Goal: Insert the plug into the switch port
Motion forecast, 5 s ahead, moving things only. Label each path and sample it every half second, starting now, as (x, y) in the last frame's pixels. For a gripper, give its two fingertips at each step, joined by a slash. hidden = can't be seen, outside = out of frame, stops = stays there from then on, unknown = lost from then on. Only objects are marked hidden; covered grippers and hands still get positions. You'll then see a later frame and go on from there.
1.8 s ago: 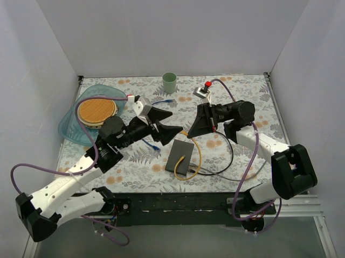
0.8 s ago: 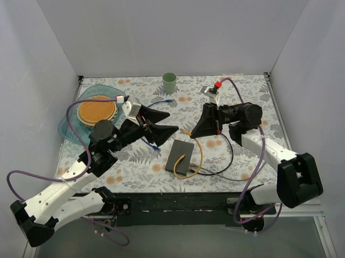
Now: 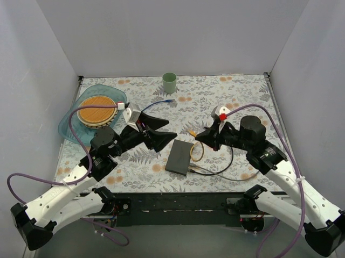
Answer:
yellow ethernet cable: (197, 149) (194, 158) (199, 153) (203, 154) (211, 153) (218, 152) (224, 151) (220, 153) (217, 154) (214, 158) (213, 160)
black cable: (218, 156) (218, 156) (218, 156) (218, 156) (218, 156) (218, 156) (218, 156) (217, 155) (216, 154) (212, 159) (210, 161)
grey ethernet cable: (237, 173) (237, 173) (237, 173) (237, 173) (237, 173) (237, 173) (237, 173) (237, 173) (237, 173) (233, 177) (232, 178)
robot's left gripper: (169, 121)/(177, 132) (173, 129)/(180, 139) (168, 129)/(177, 134) (166, 132)/(176, 136) (163, 136)/(173, 138) (162, 137)/(172, 139) (164, 140)/(175, 142) (170, 142)/(179, 143) (173, 141)/(181, 141) (176, 137)/(184, 137) (170, 140)/(178, 140)
robot's right gripper: (195, 137)/(195, 137) (190, 149)/(190, 149) (198, 142)/(198, 142) (206, 149)/(206, 149) (231, 126)/(231, 126) (227, 132)/(227, 132) (205, 154)/(205, 154) (201, 161)/(201, 161) (199, 163)/(199, 163) (195, 166)/(195, 166) (195, 167)/(195, 167)

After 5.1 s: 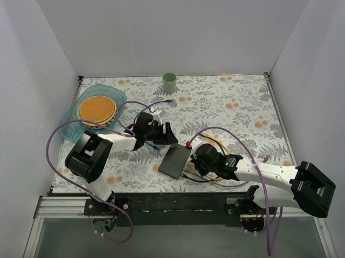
dark grey network switch: (175, 161) (174, 161) (174, 161) (173, 160) (173, 160) (172, 160) (170, 159) (169, 159) stops
grey ethernet cable: (232, 178) (232, 178) (232, 178) (231, 178) (231, 178) (230, 178) (228, 180) (227, 180) stops
robot's left gripper: (169, 141)/(178, 141) (168, 144)/(177, 144) (169, 145)/(177, 146) (170, 146)/(177, 146) (169, 146)/(175, 147) (169, 146)/(175, 147) (169, 146)/(175, 147) (168, 147)/(177, 148) (164, 148)/(173, 149) (165, 148)/(173, 148) (166, 146)/(173, 147)
robot's right gripper: (196, 167)/(196, 167) (194, 168)/(194, 168) (192, 168)/(192, 168) (192, 168)/(192, 168) (191, 168)/(191, 168) (190, 168)/(190, 168) (189, 168)/(189, 168) (188, 166)/(188, 166) (186, 164)/(186, 164) stops

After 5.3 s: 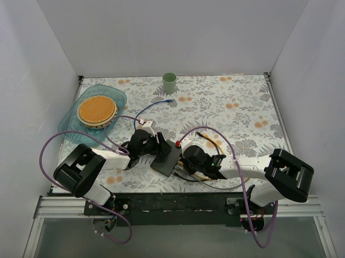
dark grey network switch: (167, 159) (167, 158) (168, 158) (167, 159) (167, 162) (167, 164) (171, 166) stops
grey ethernet cable: (225, 180) (225, 180) (226, 179) (227, 177) (228, 176) (229, 174) (232, 177) stops
robot's left gripper: (164, 148)/(172, 148) (165, 148)/(174, 147) (164, 148)/(173, 148) (164, 149)/(173, 148) (162, 151)/(171, 151) (157, 157)/(172, 156) (166, 154)/(181, 153) (164, 149)/(179, 148) (163, 153)/(178, 153) (165, 154)/(179, 154) (167, 154)/(178, 155)
robot's right gripper: (184, 164)/(184, 164) (184, 164)/(184, 164) (185, 163)/(185, 163) (185, 163)/(185, 163) (184, 164)/(184, 164) (184, 164)/(185, 163) (179, 159)/(180, 158) (179, 156)/(183, 152) (188, 168)/(192, 164) (189, 170)/(192, 167) (190, 169)/(191, 168)

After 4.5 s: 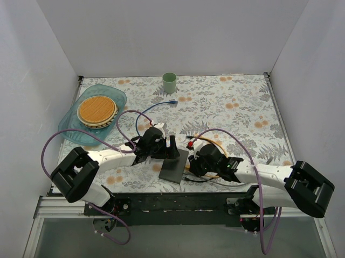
blue ethernet cable: (149, 121) (149, 121) (149, 121) (149, 121) (149, 121) (149, 121) (149, 121) (149, 121) (158, 119) (176, 119) (194, 127)
robot's left gripper: (165, 154)/(179, 154) (167, 154)/(178, 155) (167, 153)/(174, 153) (168, 152)/(175, 151) (168, 151)/(175, 150) (166, 149)/(180, 147) (152, 130)/(166, 127) (145, 150)/(157, 147) (150, 149)/(157, 147) (154, 148)/(156, 148) (170, 143)/(171, 143)
robot's right gripper: (189, 170)/(192, 167) (190, 169)/(190, 168) (188, 168)/(189, 167) (187, 166)/(188, 166) (187, 166)/(188, 166) (186, 164)/(192, 160) (186, 164)/(196, 157) (187, 166)/(197, 159) (186, 165)/(197, 158) (187, 164)/(197, 157) (185, 165)/(195, 151)

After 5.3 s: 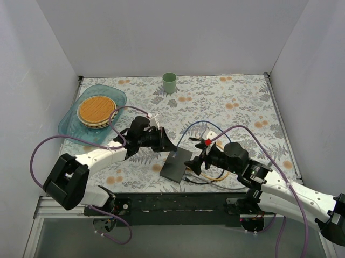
blue ethernet cable: (204, 132) (205, 137) (206, 134) (207, 137) (207, 142) (212, 155) (214, 166) (215, 166) (217, 168) stops
robot's left gripper: (176, 149)/(177, 149) (177, 154)/(177, 153) (177, 152)/(177, 152) (176, 151)/(176, 150) (175, 153)/(175, 153) (173, 156)/(174, 156) (172, 153)/(173, 153) (168, 140)/(174, 143) (166, 139)/(172, 146) (175, 151)/(180, 156) (178, 150)/(179, 151)
robot's right gripper: (184, 162)/(194, 146) (184, 163)/(194, 146) (181, 166)/(188, 148) (175, 160)/(181, 140) (173, 164)/(176, 146) (172, 158)/(173, 151) (172, 155)/(172, 155) (174, 156)/(174, 156) (178, 159)/(178, 159) (180, 156)/(180, 156) (181, 155)/(181, 154)

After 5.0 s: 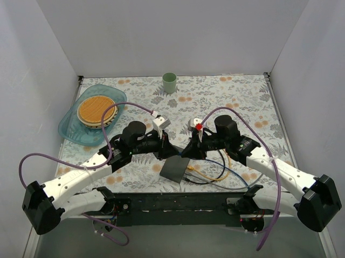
blue ethernet cable: (218, 166) (220, 163) (220, 163) (220, 164) (223, 163) (231, 164) (231, 167) (230, 166) (229, 165) stops
robot's left gripper: (178, 150)/(179, 151) (180, 144)/(181, 144) (181, 144)/(182, 144) (181, 144)/(182, 144) (166, 140)/(182, 138) (155, 143)/(172, 140) (157, 148)/(174, 146) (162, 147)/(178, 145) (164, 149)/(179, 147) (166, 150)/(181, 149) (168, 150)/(181, 149)
robot's right gripper: (181, 155)/(181, 154) (186, 144)/(193, 131) (181, 151)/(185, 140) (182, 147)/(182, 147) (187, 146)/(187, 146) (197, 156)/(197, 156) (199, 166)/(199, 166) (196, 165)/(196, 165) stops

